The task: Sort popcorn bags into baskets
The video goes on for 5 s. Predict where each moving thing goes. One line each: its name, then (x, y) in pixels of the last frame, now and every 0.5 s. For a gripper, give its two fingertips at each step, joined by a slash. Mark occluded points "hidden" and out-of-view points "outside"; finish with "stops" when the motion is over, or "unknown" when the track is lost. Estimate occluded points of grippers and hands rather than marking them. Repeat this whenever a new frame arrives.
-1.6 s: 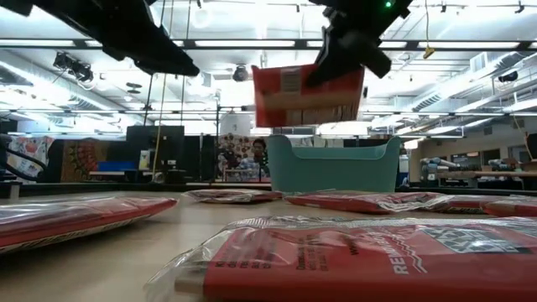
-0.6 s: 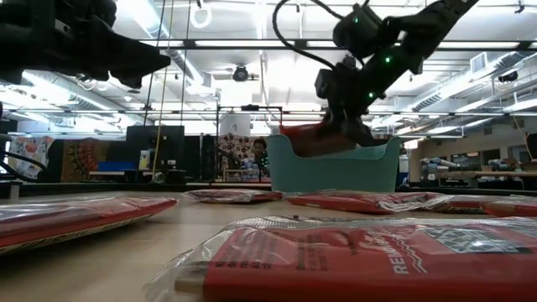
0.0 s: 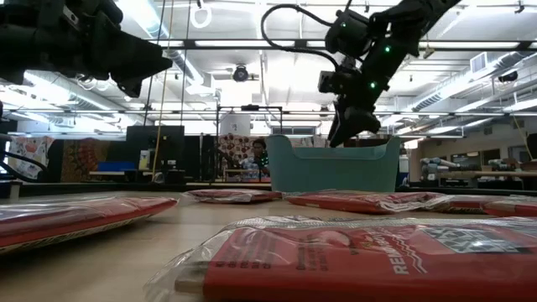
red popcorn bag: (362, 202) (362, 202) (362, 202) (362, 202) (357, 202) (347, 203) (344, 204) (349, 203) (353, 197) (349, 183) (341, 165)
robot's left gripper: (173, 61)/(165, 50) (176, 57)/(171, 48) (176, 79)/(172, 70) (197, 103)/(195, 97) (226, 124)/(223, 121) (240, 166)/(237, 165) (264, 178)/(259, 176) (303, 204)/(303, 205) (296, 215)/(293, 216) (296, 214)/(294, 216) (276, 178)/(272, 177)
robot's right gripper: (331, 146)/(329, 140) (329, 135)/(330, 130) (329, 113)/(330, 120) (376, 153)/(378, 160) (378, 188)/(384, 194) (352, 179)/(359, 194) (352, 174)/(360, 193) (368, 186)/(376, 201) (366, 175)/(375, 189) (348, 166)/(354, 180) (349, 163)/(350, 166)

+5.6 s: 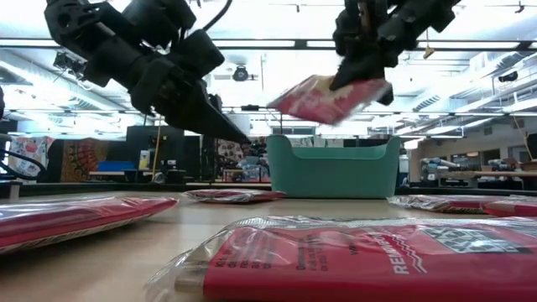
red popcorn bag: (329, 99) (340, 102) (327, 121) (328, 139) (328, 153) hidden hidden hidden hidden hidden hidden
robot's left gripper: (246, 141)/(241, 139) (249, 130)/(245, 128) (248, 132)/(244, 129) (248, 133)/(243, 130) (248, 133)/(243, 131) (247, 133)/(243, 131) (225, 157)/(220, 159) (220, 161)/(220, 162) (222, 187)/(225, 188) (217, 204)/(219, 206) (208, 206)/(209, 208)
robot's right gripper: (331, 90)/(332, 92) (343, 94)/(343, 95) (332, 113)/(332, 113) (341, 145)/(340, 145) (334, 149)/(331, 148) (338, 149)/(333, 144) (310, 119)/(307, 116) (272, 110)/(268, 109) (268, 146)/(265, 138) (272, 189)/(262, 169) (266, 193)/(256, 173)

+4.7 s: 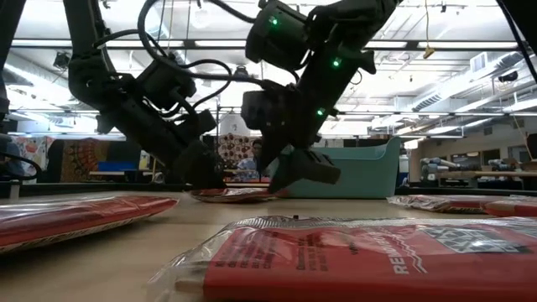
red popcorn bag: (237, 195) (232, 195) (219, 198) (216, 194) (214, 191) (211, 187) (210, 181) (235, 159) (274, 150) (315, 144) (334, 150)
robot's left gripper: (216, 205)/(218, 207) (207, 209)/(207, 209) (197, 204)/(190, 199) (194, 198)/(192, 199) (191, 202)/(189, 203) (191, 202)/(189, 203) (192, 202)/(190, 203) (202, 163)/(199, 162) (202, 136)/(201, 134) stops
robot's right gripper: (270, 192)/(260, 171) (264, 193)/(254, 174) (270, 188)/(256, 165) (274, 187)/(261, 169) (246, 182)/(233, 162) (238, 184)/(227, 164) (225, 179)/(219, 168) (247, 160)/(245, 156) (281, 66)/(281, 64) (318, 117)/(318, 115) (336, 149)/(335, 146)

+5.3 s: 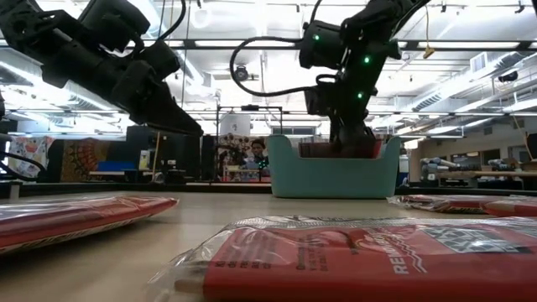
red popcorn bag: (71, 220) (71, 220) (71, 220) (71, 220) (114, 215) (184, 206) (195, 202) (179, 205) (172, 197) (167, 186) (197, 156)
robot's left gripper: (203, 134)/(202, 131) (198, 134)/(193, 128) (159, 119)/(144, 101) (112, 85)/(91, 50) outside (199, 178)/(202, 172) (171, 181)/(173, 188) (141, 210)/(139, 218) (127, 213)/(124, 220) (149, 203)/(149, 209) (166, 147)/(168, 149)
robot's right gripper: (334, 151)/(332, 144) (331, 132)/(329, 127) (292, 117)/(287, 117) (298, 122)/(291, 122) (335, 111)/(321, 112) (346, 105)/(329, 107) (319, 119)/(308, 117) (270, 175)/(262, 161) (226, 194)/(218, 172) (200, 173)/(192, 154) (227, 165)/(225, 160)

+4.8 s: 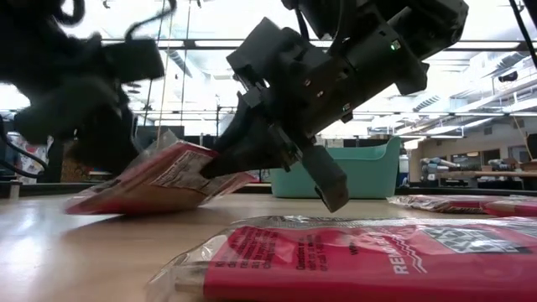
red popcorn bag: (164, 180) (245, 120) (302, 96) (326, 123) (337, 143) (339, 155) stops
robot's left gripper: (155, 188)/(156, 193) (177, 107)/(182, 107) (228, 82)/(228, 78) (210, 62)/(202, 49) (211, 67)/(205, 54) (211, 68)/(205, 54) (209, 68)/(202, 52) (210, 66)/(202, 49) (210, 67)/(202, 50) (209, 69)/(202, 52) (209, 73)/(201, 57)
robot's right gripper: (204, 171)/(203, 169) (279, 128)/(278, 127) (312, 62)/(311, 61) (326, 113)/(326, 113) (334, 140)/(333, 138) (345, 140)/(341, 131) (350, 114)/(342, 115) (326, 126)/(323, 120) (320, 144)/(319, 139) (324, 150)/(324, 147) (319, 151)/(317, 149)

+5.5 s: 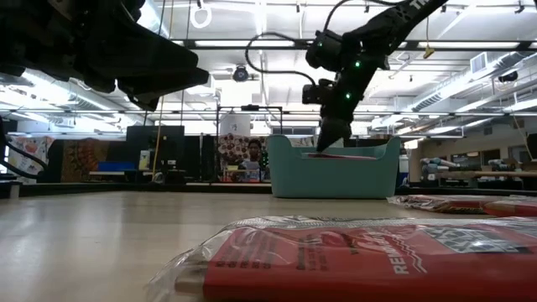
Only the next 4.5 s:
red popcorn bag: (451, 203) (451, 203) (451, 203) (449, 203) (407, 206) stops
red popcorn bag: (519, 208) (519, 208) (519, 209) (517, 209) (487, 208) stops
red popcorn bag: (369, 260) (369, 260) (369, 260) (369, 260) (369, 260) (369, 260) (369, 260) (381, 265) (407, 225) (389, 226)
robot's left gripper: (208, 76)/(200, 61) (208, 76)/(201, 61) (211, 76)/(204, 61) (217, 91)/(214, 78) (223, 103)/(222, 93) (264, 140)/(270, 134) (286, 168)/(284, 155) (333, 226)/(329, 220) (305, 227)/(311, 236) (303, 205)/(307, 211)
robot's right gripper: (318, 151)/(318, 145) (325, 114)/(322, 117) (449, 140)/(435, 139) (483, 199)/(470, 192) (359, 132)/(347, 140) (470, 156)/(452, 155) outside/(502, 148) (518, 138)/(482, 139) (478, 91)/(442, 99) (488, 119)/(437, 120)

